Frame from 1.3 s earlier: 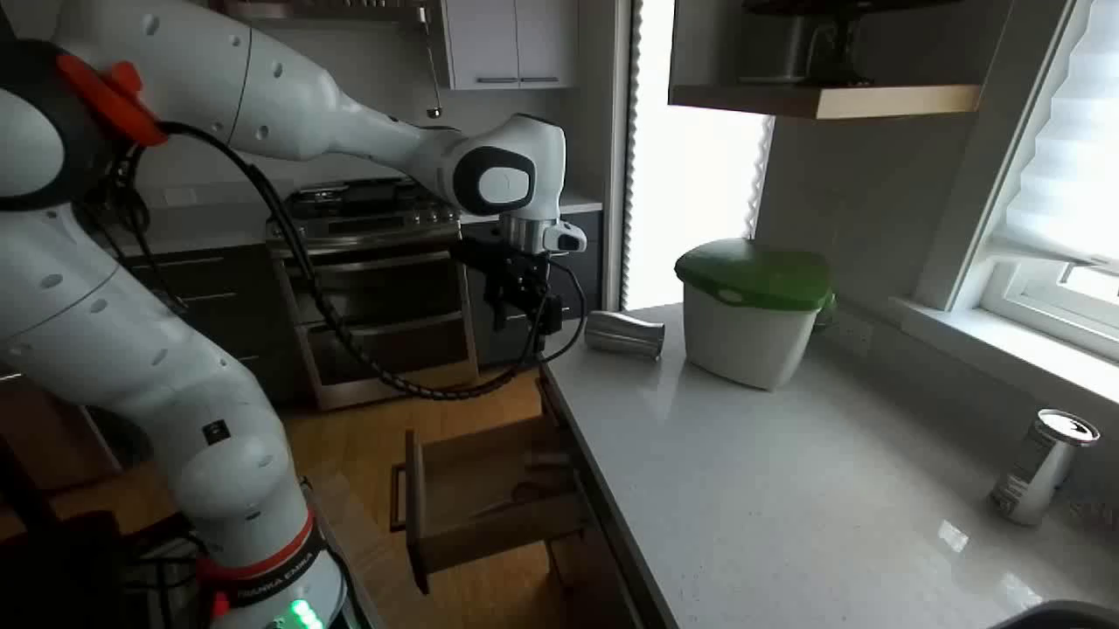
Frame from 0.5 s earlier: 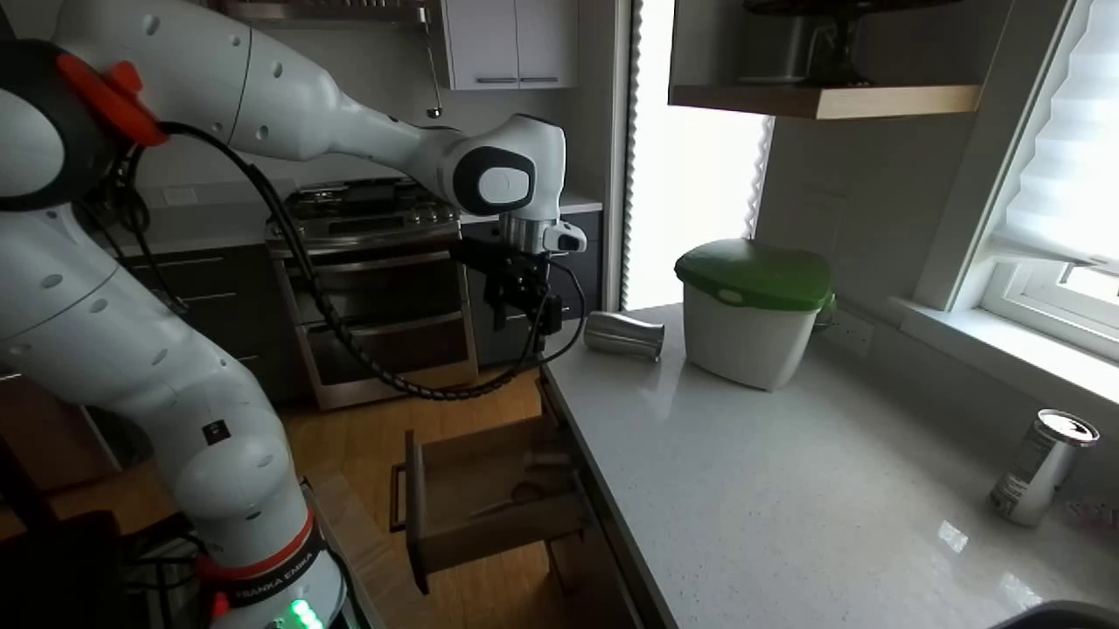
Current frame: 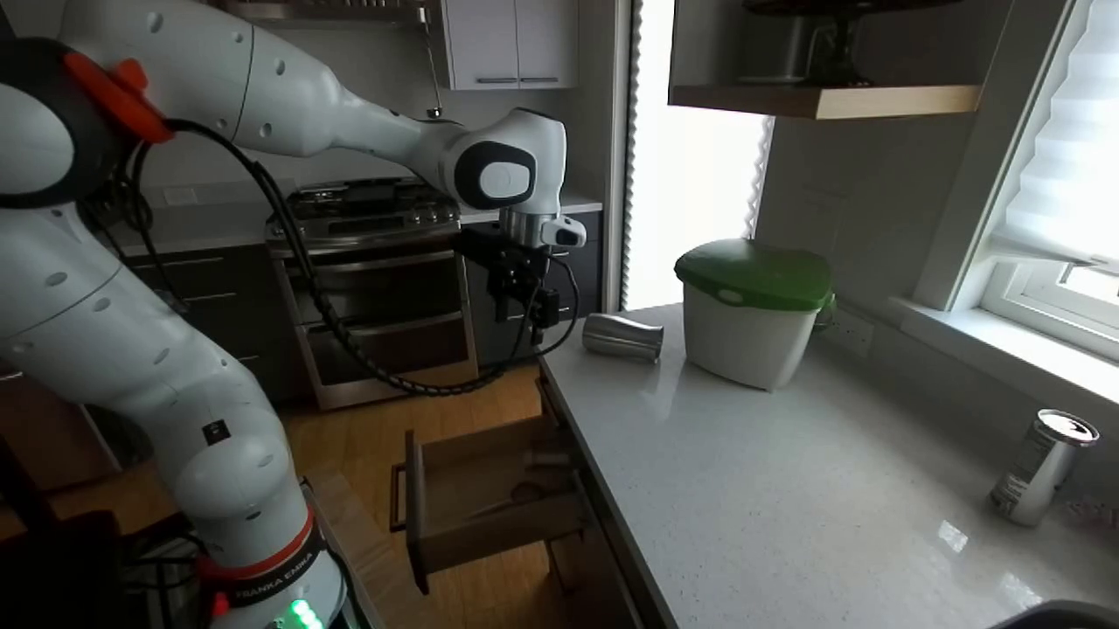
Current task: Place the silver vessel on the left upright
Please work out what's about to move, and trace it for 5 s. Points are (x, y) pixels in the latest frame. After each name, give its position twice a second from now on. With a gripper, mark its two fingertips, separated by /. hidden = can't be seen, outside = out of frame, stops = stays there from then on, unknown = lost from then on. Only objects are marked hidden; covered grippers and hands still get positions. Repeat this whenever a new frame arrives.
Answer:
gripper: (537, 345)/(504, 324) (549, 297)/(533, 274) (590, 299)/(587, 274) (634, 315)/(641, 288) (640, 317)/(647, 289) (641, 331)/(648, 304) (638, 345)/(646, 319) (635, 359)/(643, 334) (638, 362)/(644, 342) (646, 346)/(653, 324) (631, 354)/(641, 331)

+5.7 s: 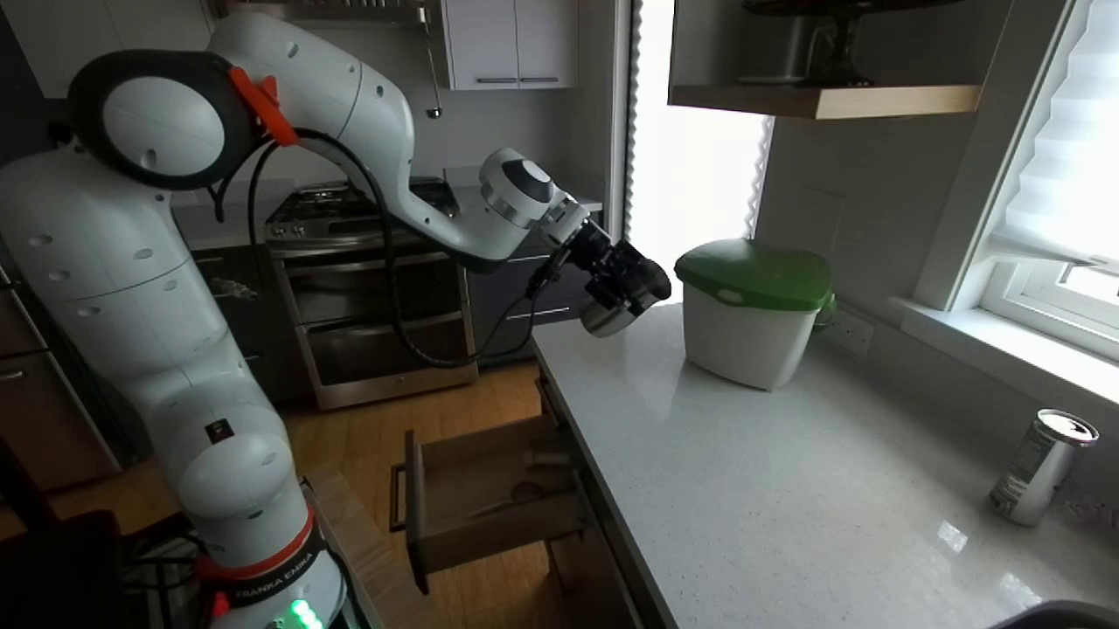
silver metal vessel: (626, 299) (614, 297) (610, 300) (612, 311) (621, 325) (631, 333) (635, 342) stops
gripper: (644, 312)/(656, 289) (623, 301)/(639, 280) (626, 303)/(641, 282) (623, 311)/(641, 291) (627, 327)/(648, 307) (637, 333)/(657, 313) (641, 340)/(660, 321) (642, 342)/(661, 323) (640, 343)/(660, 323) (636, 339)/(657, 318) (629, 325)/(649, 311)

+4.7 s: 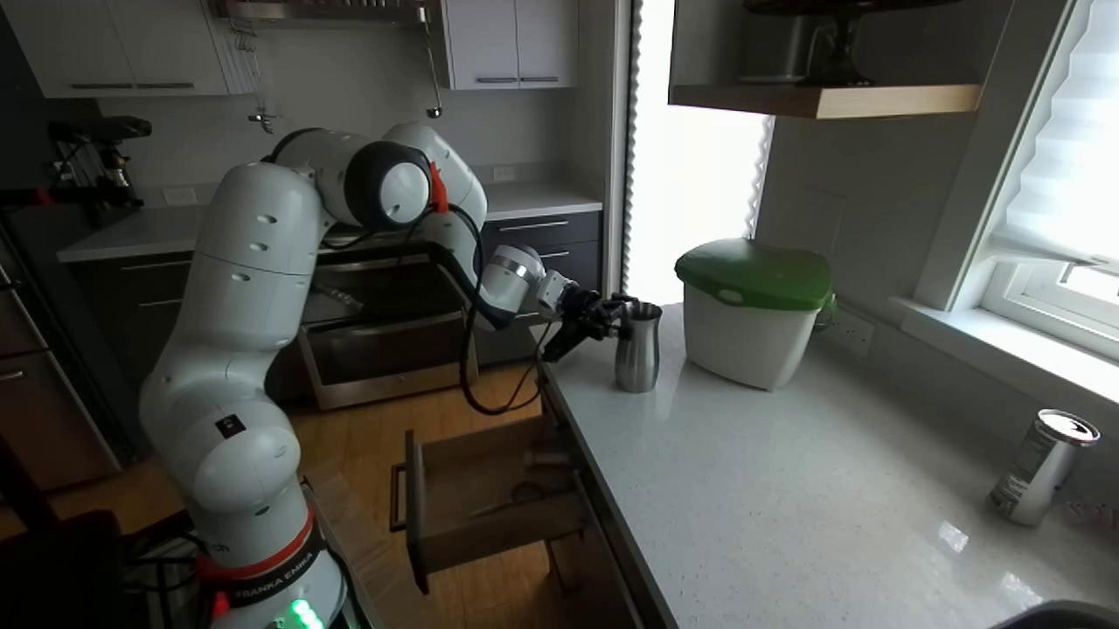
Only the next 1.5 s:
gripper: (633, 333)/(653, 314) (622, 321)/(643, 313) (605, 294)/(616, 296) (600, 272)/(595, 277)

